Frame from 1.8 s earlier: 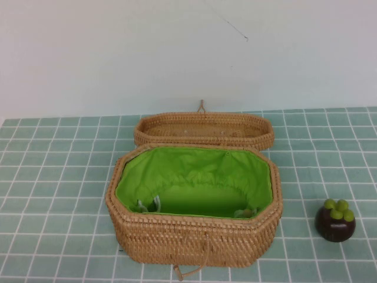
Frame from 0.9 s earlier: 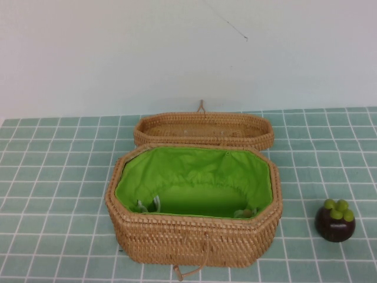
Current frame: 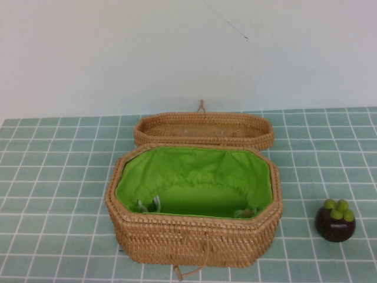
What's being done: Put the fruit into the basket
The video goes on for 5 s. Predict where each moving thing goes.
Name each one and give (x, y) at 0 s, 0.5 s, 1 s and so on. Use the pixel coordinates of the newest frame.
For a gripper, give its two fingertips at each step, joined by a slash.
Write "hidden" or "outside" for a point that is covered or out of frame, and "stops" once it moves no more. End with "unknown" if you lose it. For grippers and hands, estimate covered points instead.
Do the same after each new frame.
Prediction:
dark purple mangosteen: (335, 221) (335, 221) (335, 221) (335, 221) (335, 221) (335, 221) (335, 221) (335, 221) (335, 221) (335, 221) (335, 208)
robot's right gripper: outside outside outside outside outside outside outside (348, 188)/outside (329, 189)/outside (323, 207)/(370, 207) (316, 223)/(362, 223)

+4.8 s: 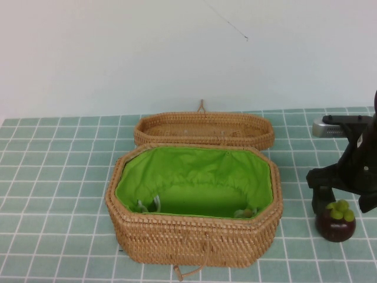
dark purple mangosteen: (335, 221) (335, 189) (334, 156) (303, 131) (208, 167) (209, 202) (212, 201) (210, 202) stops
robot's right gripper: (318, 213)/(364, 212) (319, 229)/(357, 230) (326, 199)/(347, 198) (288, 129)/(309, 125) (201, 176)/(219, 169) (192, 212)/(225, 200) (198, 187)/(232, 172) (229, 126)/(229, 126) (340, 6)/(340, 6) outside outside

